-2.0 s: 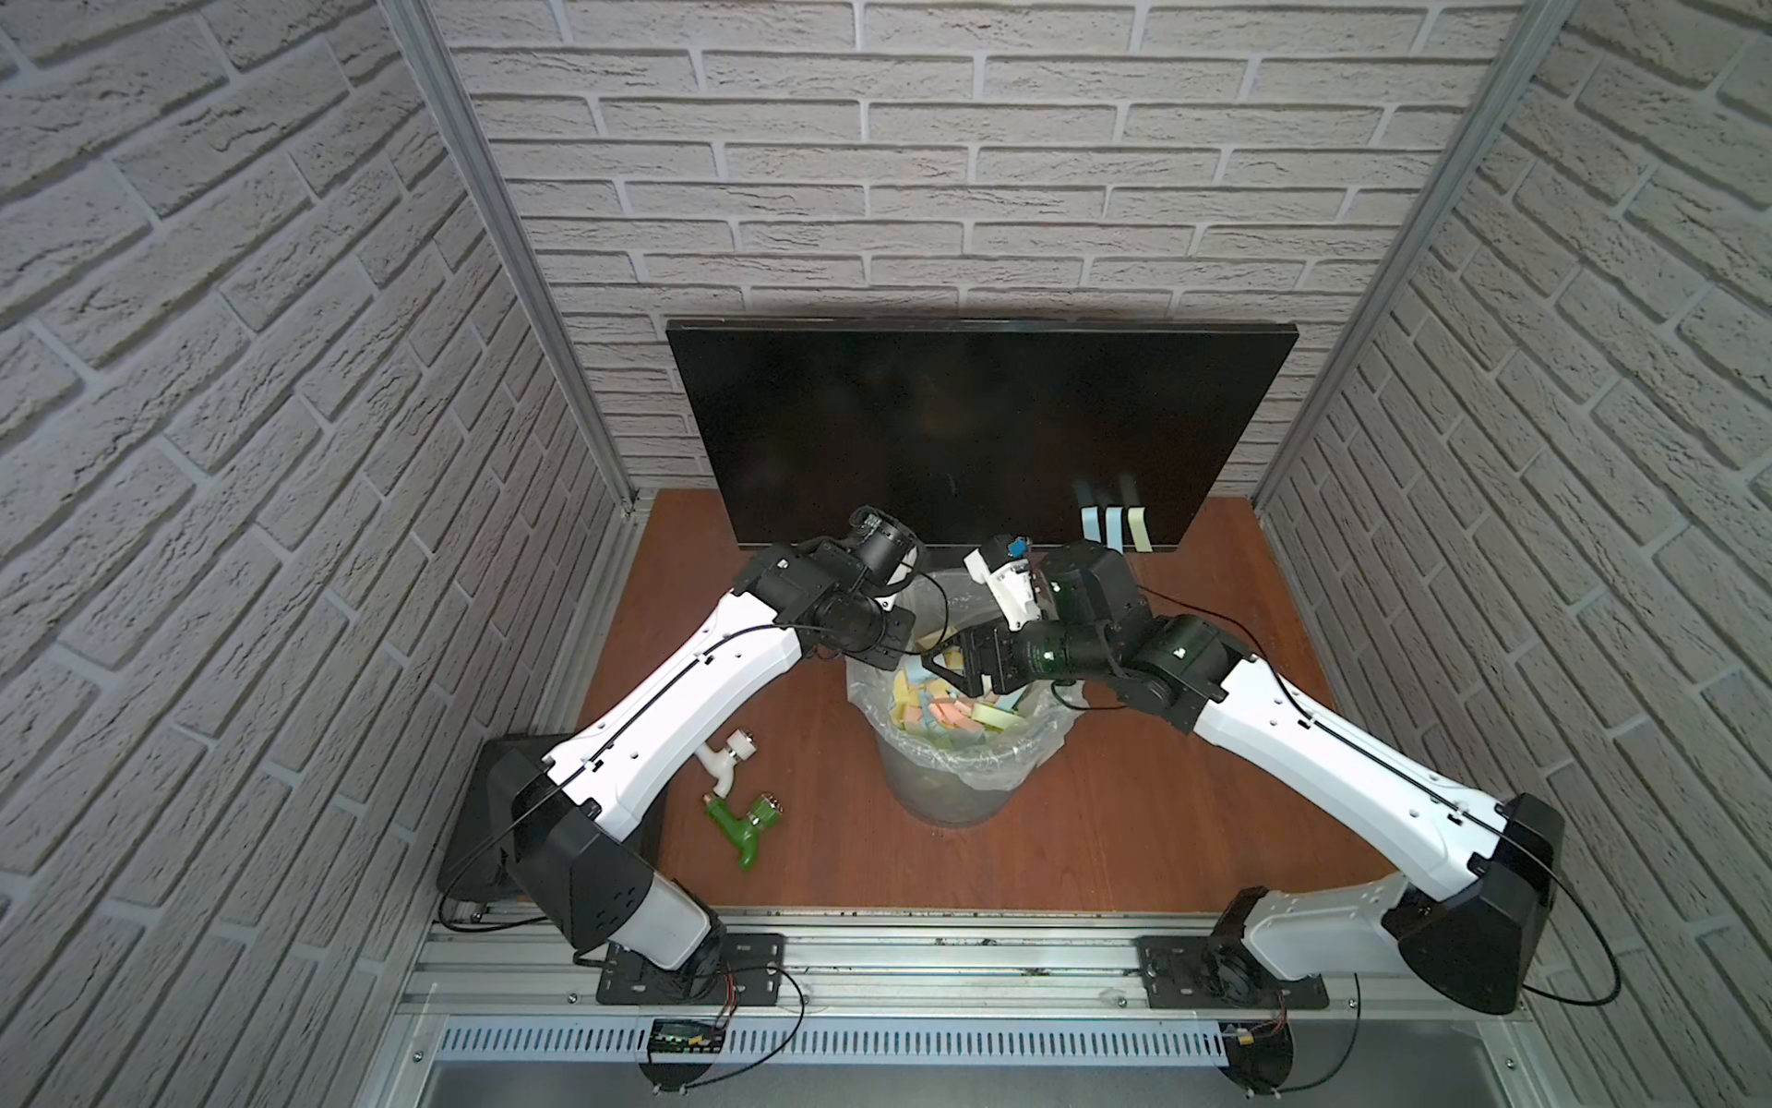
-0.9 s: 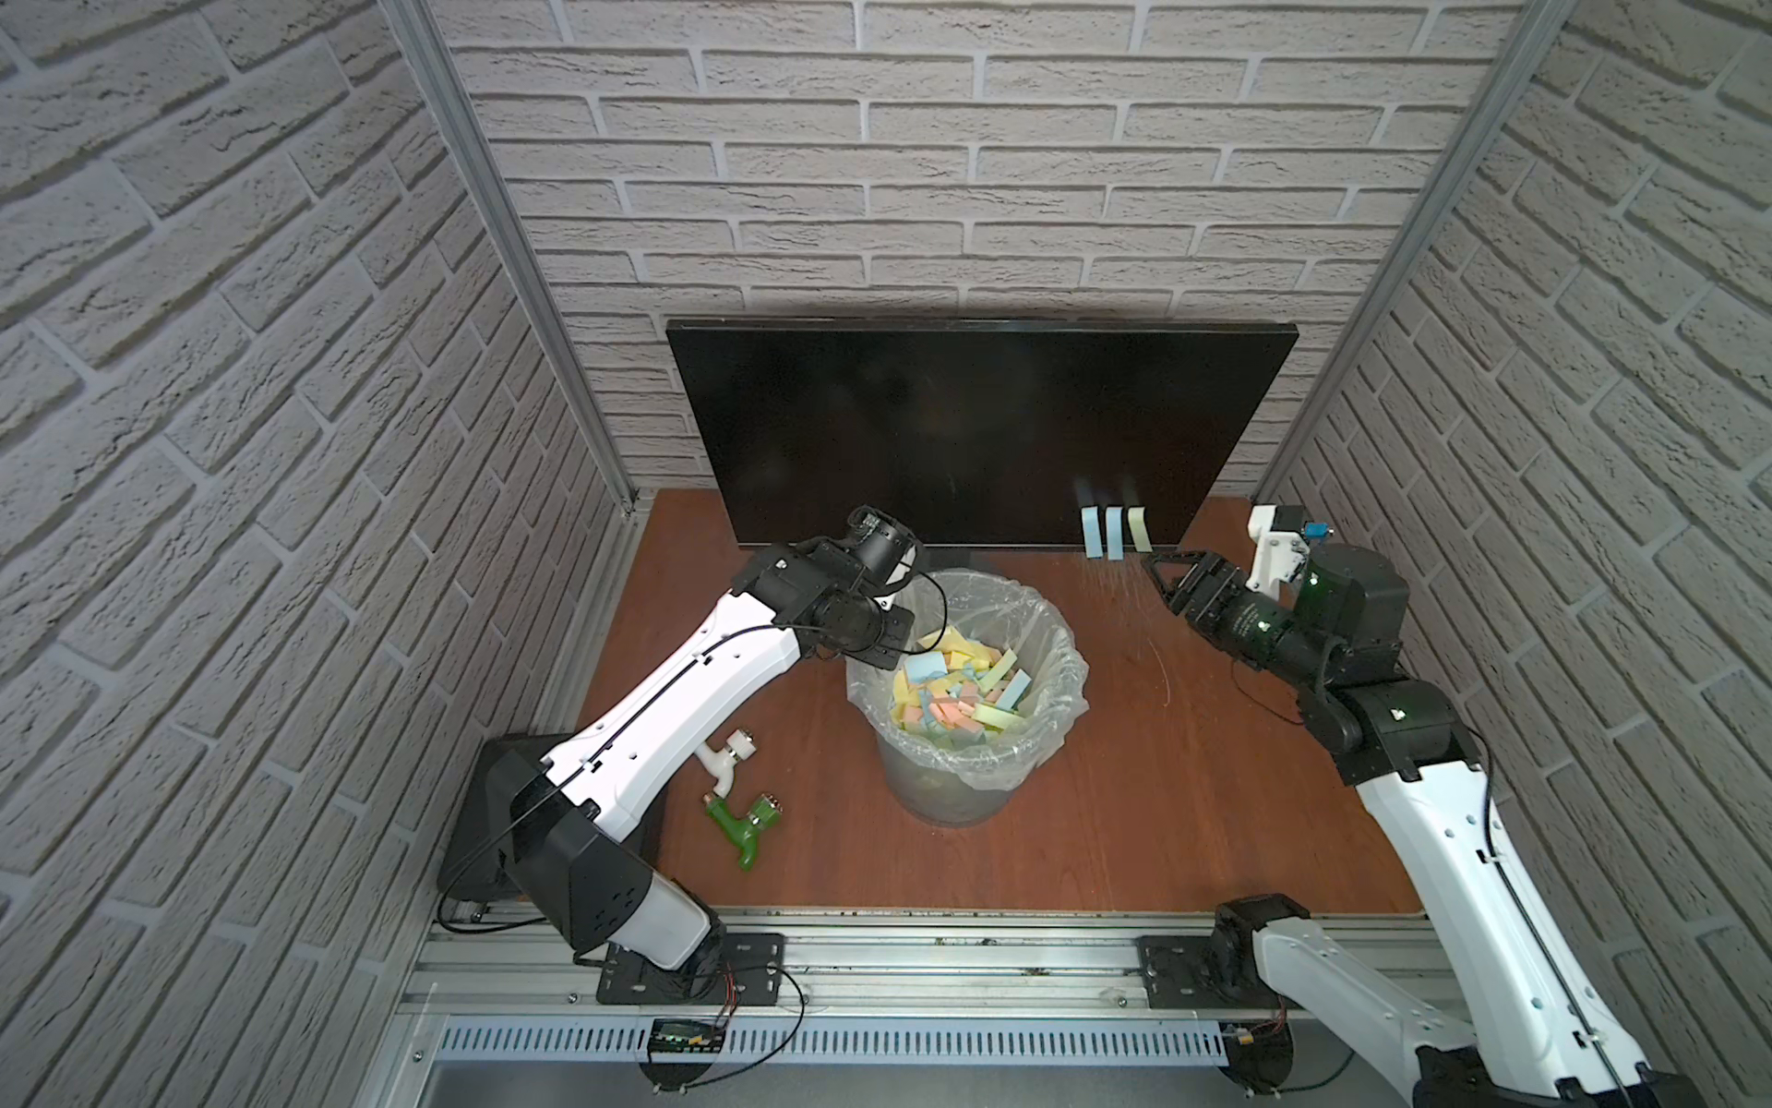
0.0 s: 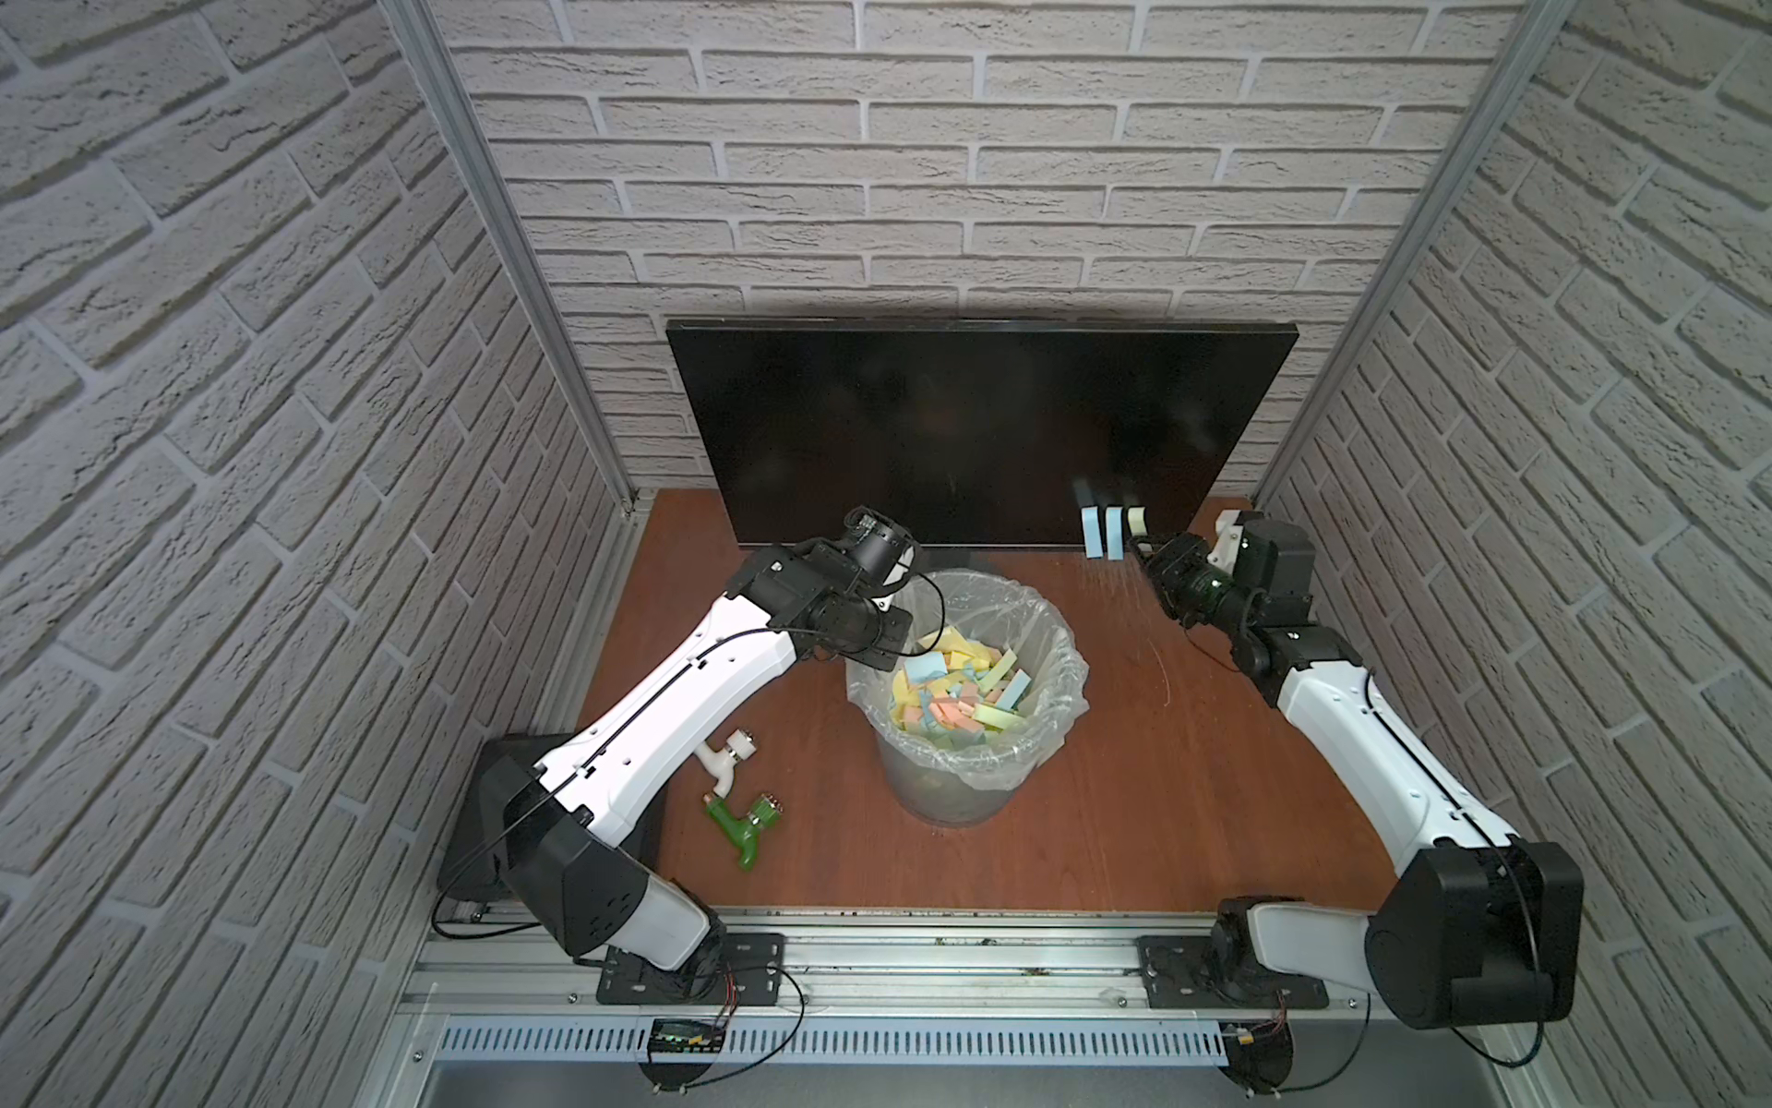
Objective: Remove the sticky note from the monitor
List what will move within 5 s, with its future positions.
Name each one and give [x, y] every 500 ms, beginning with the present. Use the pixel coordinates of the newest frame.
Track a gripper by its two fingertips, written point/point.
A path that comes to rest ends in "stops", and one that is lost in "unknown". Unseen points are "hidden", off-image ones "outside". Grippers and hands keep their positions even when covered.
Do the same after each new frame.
yellow sticky note: [1138, 526] [1141, 526] [1139, 519] [1063, 534] [962, 640] [938, 681] [925, 701] [933, 685] [934, 680] [926, 690] [911, 701]
right gripper: [1135, 543]/[1146, 535] [1141, 540]/[1146, 535] [1141, 537]/[1148, 531] [1072, 553]/[1080, 548] [970, 653]/[978, 645] [946, 679]/[953, 672] [933, 689]/[939, 681] [943, 673]/[949, 663] [939, 663]/[949, 652] [931, 675]/[942, 662] [952, 659]/[964, 645]

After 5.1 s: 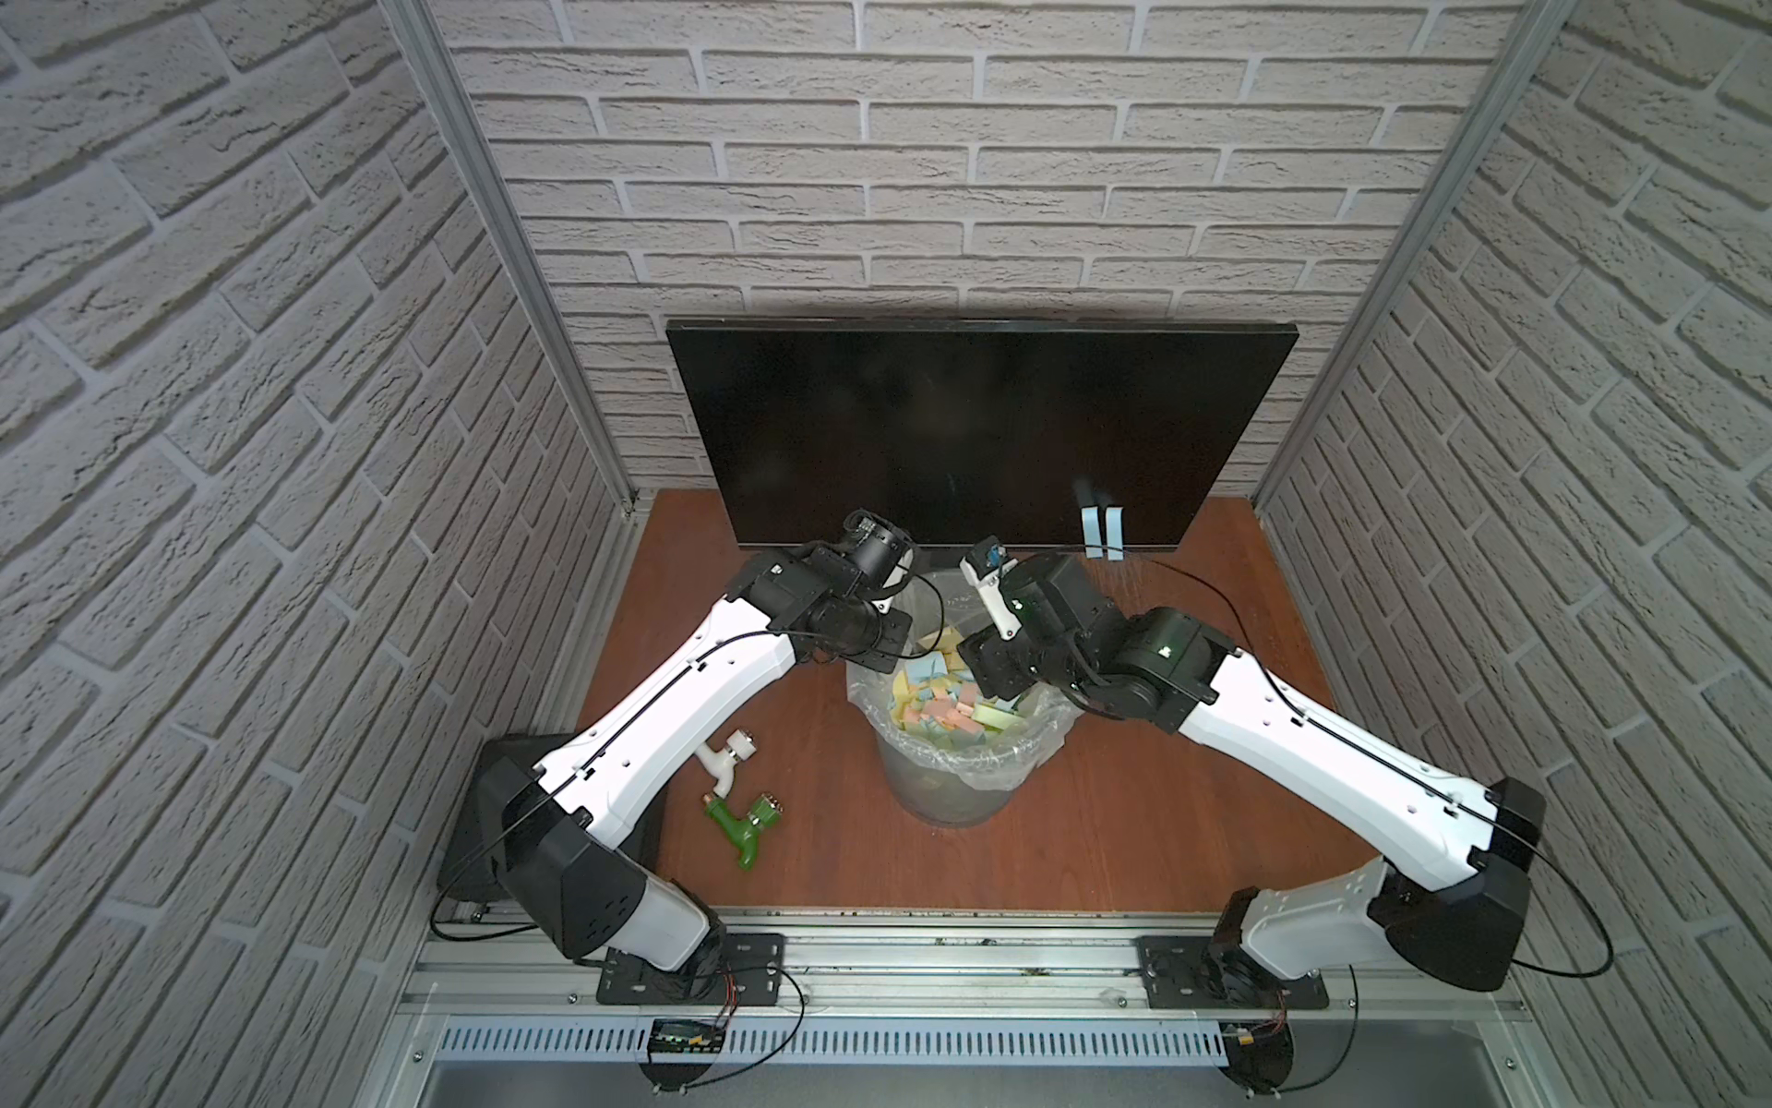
blue sticky note: [1113, 532] hidden [1113, 532] [1113, 532] [1113, 532] [1113, 532] [1112, 532] [1113, 530] [1116, 530] [1094, 545] [1030, 589]
right gripper: [958, 654]/[969, 640] [1002, 609]/[1016, 596] [1107, 587]/[1124, 576] [1118, 560]/[1135, 548] [1110, 555]/[1126, 543] [1108, 553]/[1123, 543] [1110, 541]/[1118, 533] [1113, 542]/[1118, 537] [1114, 543]/[1120, 538] [1097, 555]/[1103, 549] [1036, 606]/[1042, 597]

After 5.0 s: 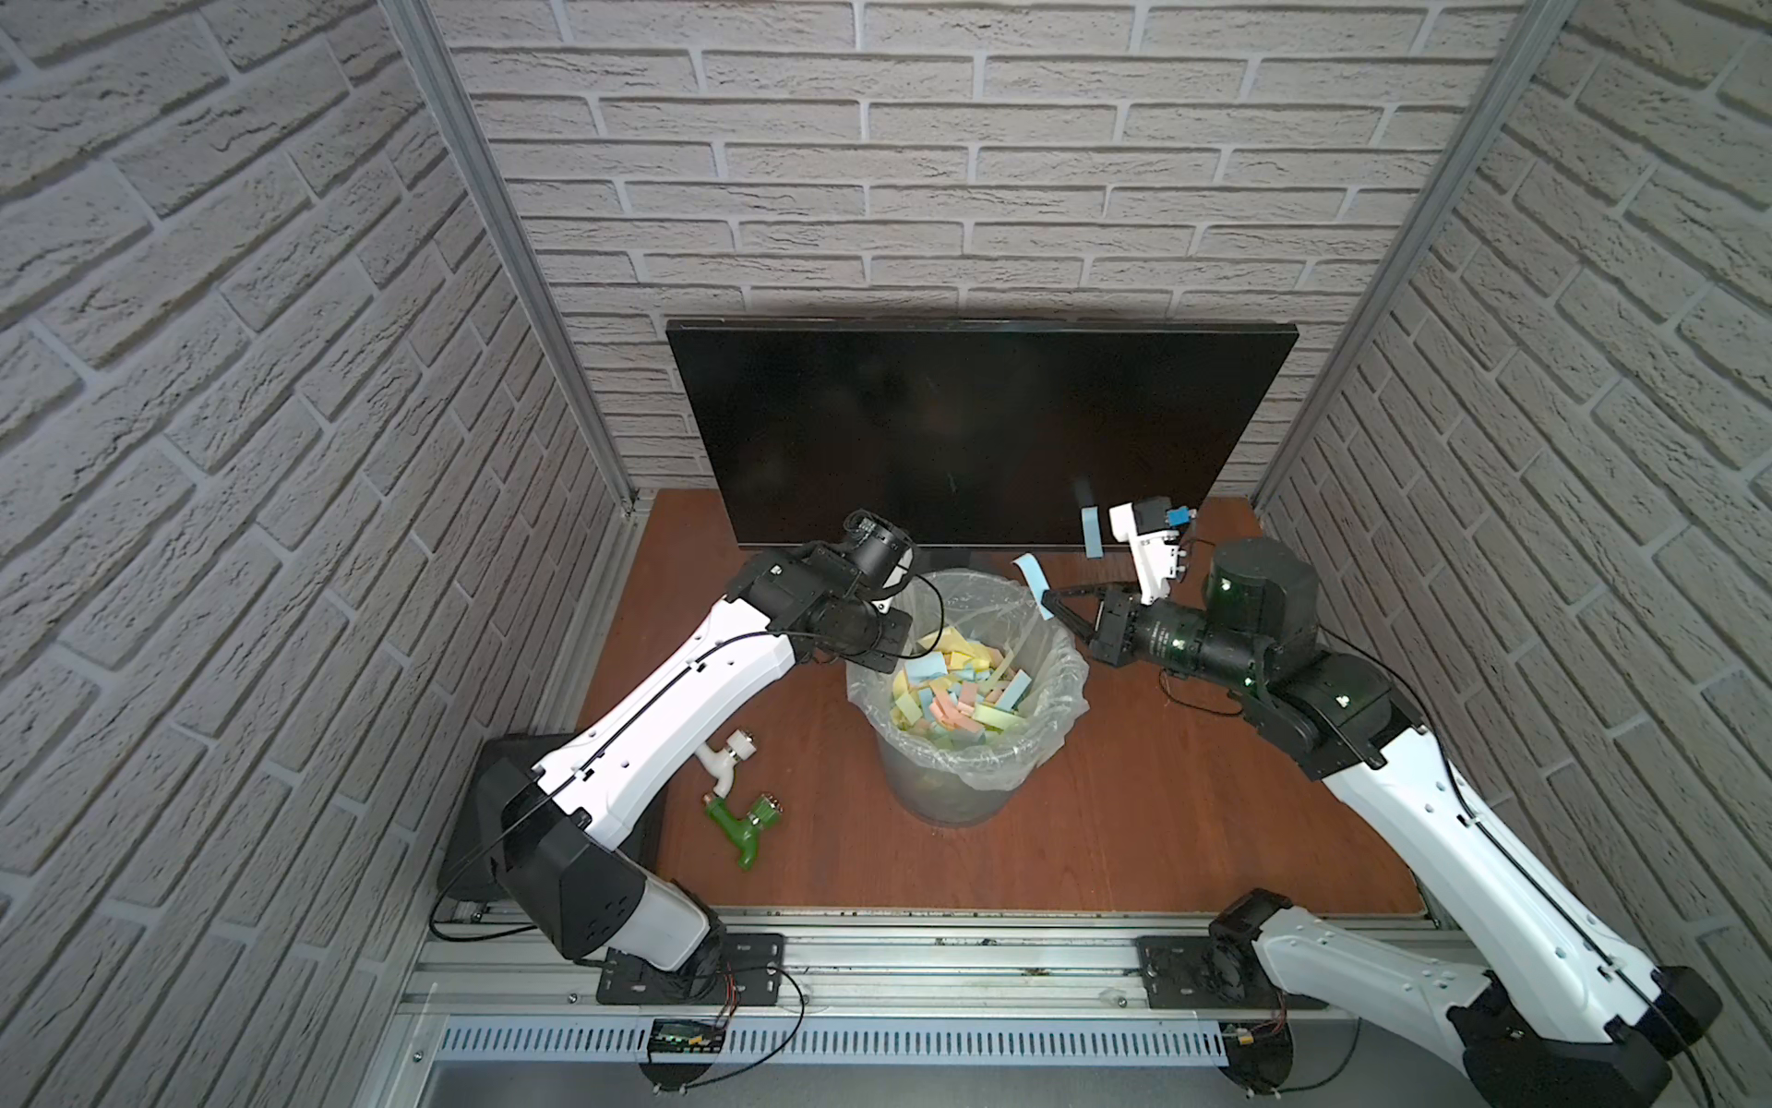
blue sticky note: [1036, 584] [970, 650] [968, 702] [997, 709] stops
right gripper: [1041, 601]/[1047, 593] [975, 660]/[981, 652] [945, 685]/[955, 673] [972, 656]/[987, 643] [1068, 576]/[1085, 565] [1087, 563]/[1104, 552] [1083, 554]/[1099, 543] [1085, 551]/[1099, 540] [1088, 546]/[1094, 540] [1088, 547]/[1096, 541] [1077, 567]/[1083, 559]

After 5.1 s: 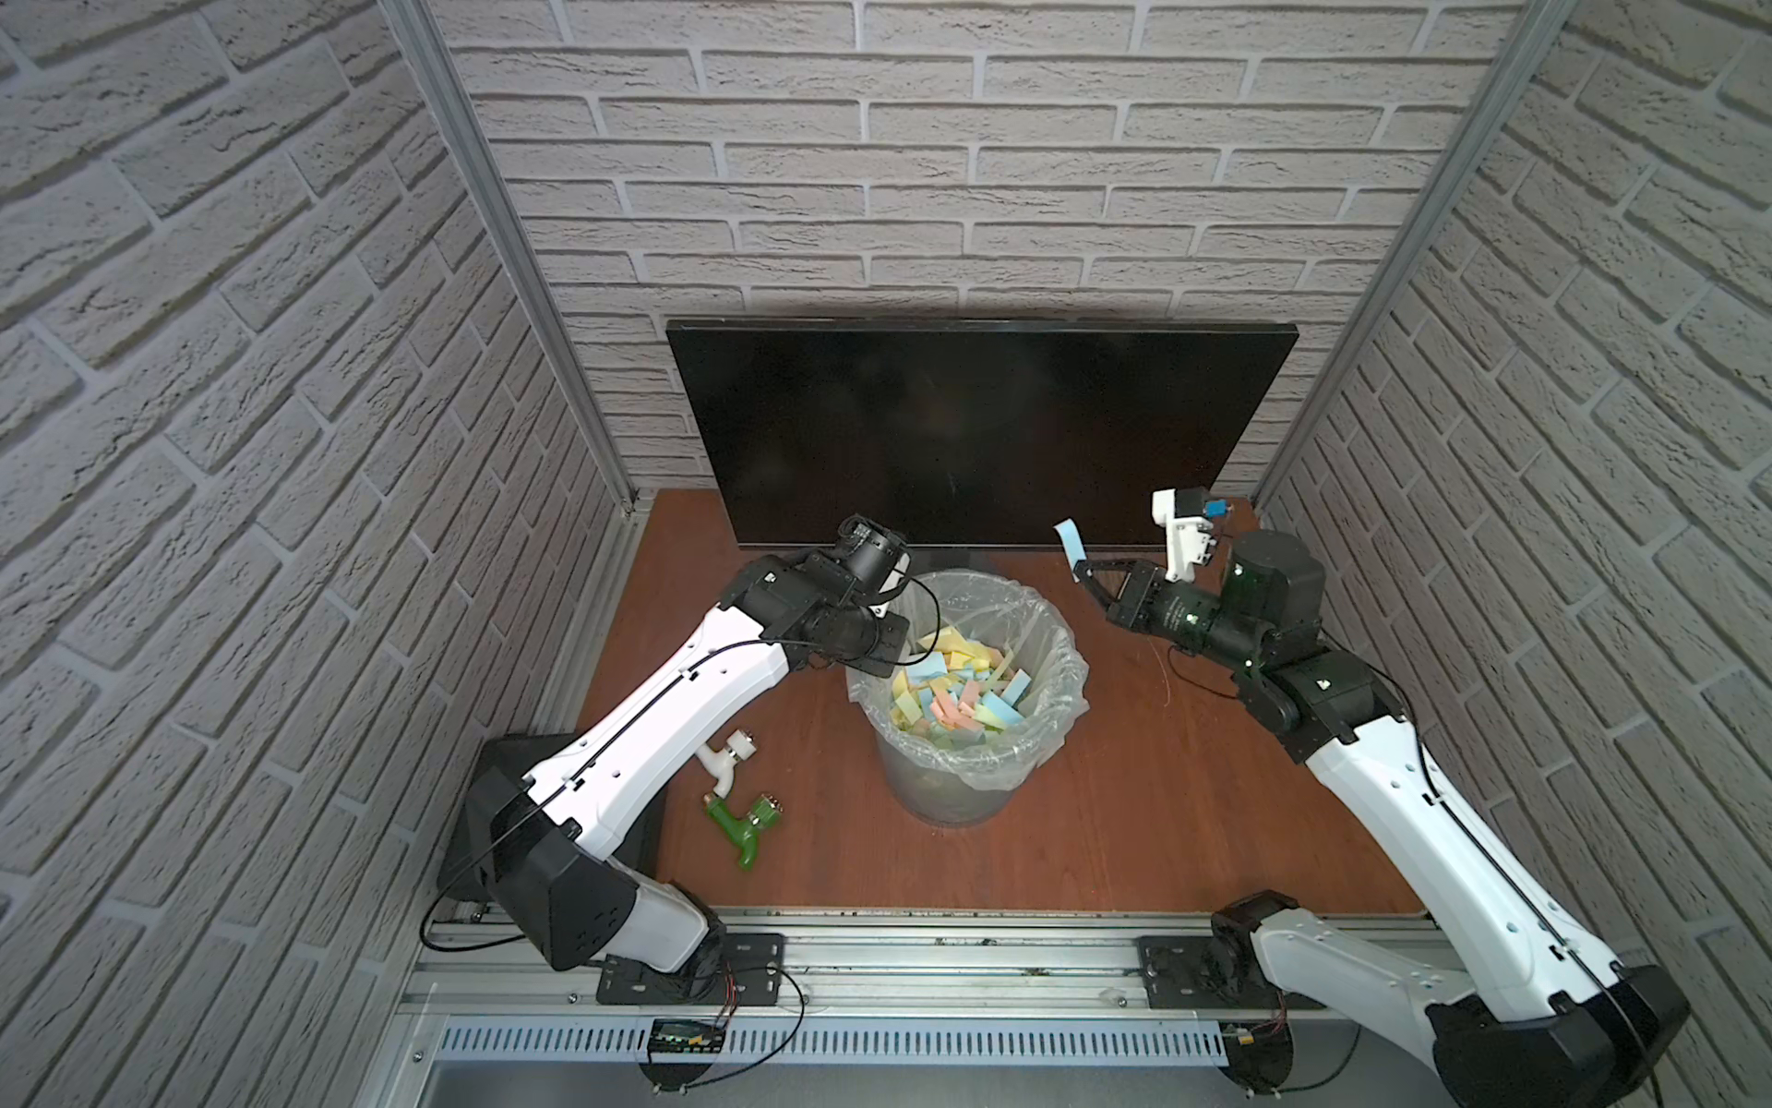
blue sticky note: [1072, 546] [955, 651] [947, 697] [970, 709] stops
left gripper: [878, 676]/[889, 676] [878, 676]/[889, 676] [877, 674]/[889, 675] [871, 664]/[894, 669] [845, 658]/[878, 663] [780, 666]/[821, 674] [700, 692]/[752, 701] [689, 693]/[750, 699] [685, 671]/[758, 675] [684, 658]/[768, 661] [684, 654]/[770, 656]
right gripper: [1074, 571]/[1080, 562] [966, 670]/[972, 662] [944, 685]/[952, 671] [939, 670]/[952, 657] [962, 636]/[979, 624] [1052, 639]/[1074, 634] [1167, 675]/[1192, 678] [1184, 689]/[1213, 692] [1168, 684]/[1210, 686] [1143, 681]/[1202, 681] [1127, 681]/[1196, 681]

